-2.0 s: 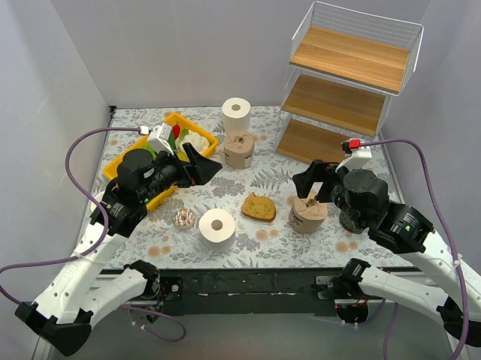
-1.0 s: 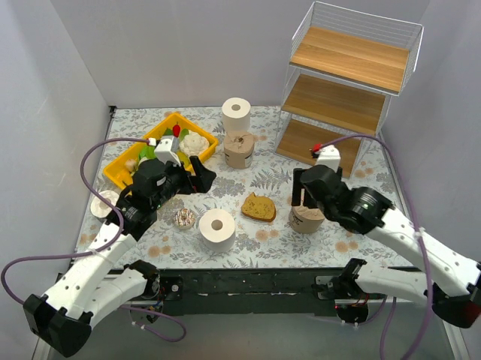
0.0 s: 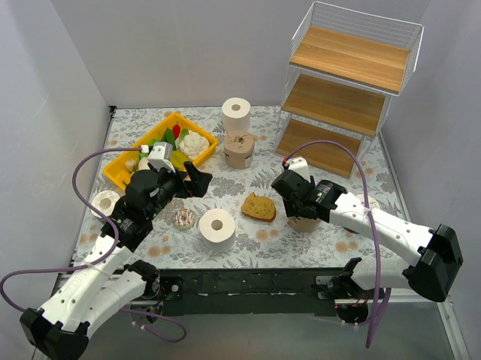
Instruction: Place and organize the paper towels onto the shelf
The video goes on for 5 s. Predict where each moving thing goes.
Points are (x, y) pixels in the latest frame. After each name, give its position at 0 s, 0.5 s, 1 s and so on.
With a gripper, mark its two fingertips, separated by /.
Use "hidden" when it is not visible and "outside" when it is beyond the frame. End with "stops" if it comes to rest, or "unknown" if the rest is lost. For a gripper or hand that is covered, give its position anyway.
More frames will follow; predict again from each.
brown-wrapped paper roll with cartoon logo: (306, 211) (305, 211) (306, 211) (308, 206) hidden (338, 52) (341, 46) (347, 35) (355, 28) (349, 28) (344, 26)
robot's right gripper: (293, 207)/(307, 204) (291, 205)/(307, 201) (290, 207)/(306, 202) (296, 202)/(304, 198) (289, 127)/(298, 119) (321, 66)/(330, 57) (327, 60)/(335, 52) (326, 48)/(339, 35) (339, 29)/(358, 14) (389, 23)/(408, 18) (365, 33)/(381, 27)

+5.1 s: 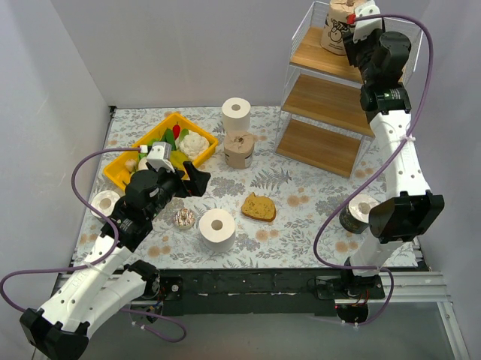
brown-wrapped paper roll with white label: (239, 149) (239, 149) (239, 149) (239, 149) (239, 149) (239, 149) (239, 149) (239, 149) (251, 154) (274, 165) (298, 113)
robot's left gripper: (184, 172)/(209, 173) (184, 172)/(209, 173) (184, 171)/(209, 173) (171, 169)/(197, 168) (165, 169)/(192, 166) stops
robot's right gripper: (353, 39)/(368, 32) (334, 45)/(349, 37) (290, 83)/(304, 77) (237, 147)/(248, 140) (223, 152)/(236, 143) (224, 154)/(236, 143) (225, 151)/(238, 139) (228, 150)/(237, 141) (235, 154)/(241, 148) (264, 168)/(269, 162) (280, 112)/(288, 104)

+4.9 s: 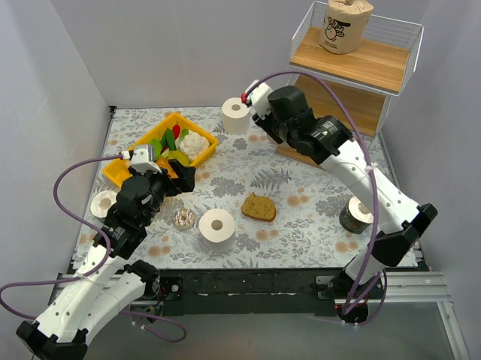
brown-wrapped paper roll with white label: (289, 128) (333, 51) (378, 31) (387, 38) (393, 42) (398, 44) (400, 42) (399, 40) (395, 37) stops
robot's right gripper: (273, 126)/(280, 118) (310, 58)/(321, 50) (352, 35)/(365, 29) (361, 43)/(373, 38) (365, 44)/(379, 38) (359, 44)/(384, 32) (371, 48)/(391, 40) (384, 50)/(405, 43) (370, 52)/(390, 45) (327, 84)/(347, 78) (243, 197)/(257, 190)

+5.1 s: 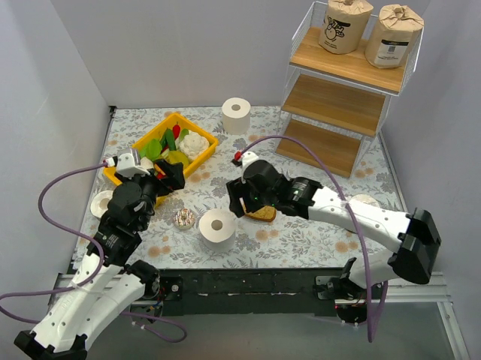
white paper roll: (217, 229) (217, 229) (217, 229) (233, 211) (276, 191) (300, 193) (302, 191) (302, 191) (302, 191) (303, 172) (305, 128)
robot's left gripper: (153, 169)/(180, 162) (143, 170)/(170, 160) (143, 170)/(170, 160) (143, 170)/(170, 160) (144, 170)/(171, 160) stops
robot's right gripper: (230, 207)/(247, 198) (211, 218)/(228, 208) (218, 223)/(229, 215) (227, 215)/(235, 210) (288, 174)/(298, 174) (304, 183)/(320, 184) (287, 186)/(303, 181) (287, 190)/(302, 182) (289, 190)/(301, 184) (292, 187)/(300, 180) (294, 137)/(302, 127)

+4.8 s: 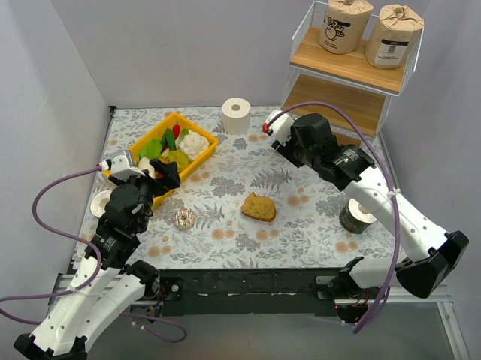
white paper roll: (302, 138) (310, 107) (310, 100) (310, 91) (316, 87) (316, 85) stops
robot's left gripper: (147, 170)/(174, 161) (147, 170)/(174, 161) (147, 170)/(174, 161) (146, 170)/(174, 161) (146, 170)/(174, 161) (147, 170)/(174, 161) (147, 170)/(174, 161) (147, 170)/(174, 161) (168, 144)/(196, 135) (206, 99)/(231, 92) (208, 117)/(229, 110)
robot's right gripper: (290, 150)/(297, 140) (297, 123)/(304, 112) (297, 114)/(303, 104) (297, 103)/(304, 91) (312, 89)/(320, 77) (304, 96)/(307, 90) (316, 92)/(319, 87) (292, 104)/(300, 95) (249, 167)/(264, 150) (265, 199)/(286, 181) (269, 200)/(289, 184)

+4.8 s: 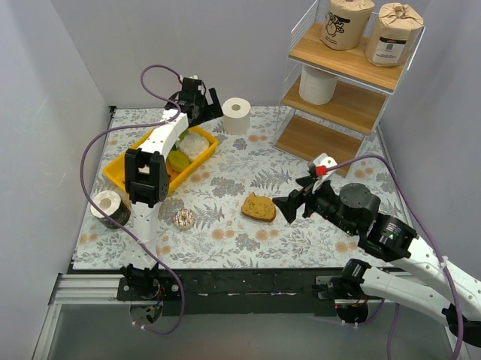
white paper roll: (236, 115) (236, 115) (236, 115) (236, 115) (238, 118) (245, 131) (255, 149) stops
robot's left gripper: (200, 123)/(222, 115) (214, 115)/(234, 109) (214, 112)/(232, 105) (218, 115)/(234, 109) (224, 112)/(232, 109) (231, 125)/(239, 122) (243, 150)/(250, 148) (215, 134)/(235, 132) (186, 160)/(210, 160) (188, 165)/(211, 164) (189, 165)/(212, 165)
robot's right gripper: (272, 198)/(293, 181) (267, 203)/(287, 187) (266, 201)/(286, 186) (266, 200)/(286, 186) (265, 200)/(286, 185) (269, 197)/(291, 182) (278, 194)/(301, 180) (264, 173)/(288, 162) (257, 153)/(277, 144) (243, 148)/(259, 139) (239, 153)/(253, 144)

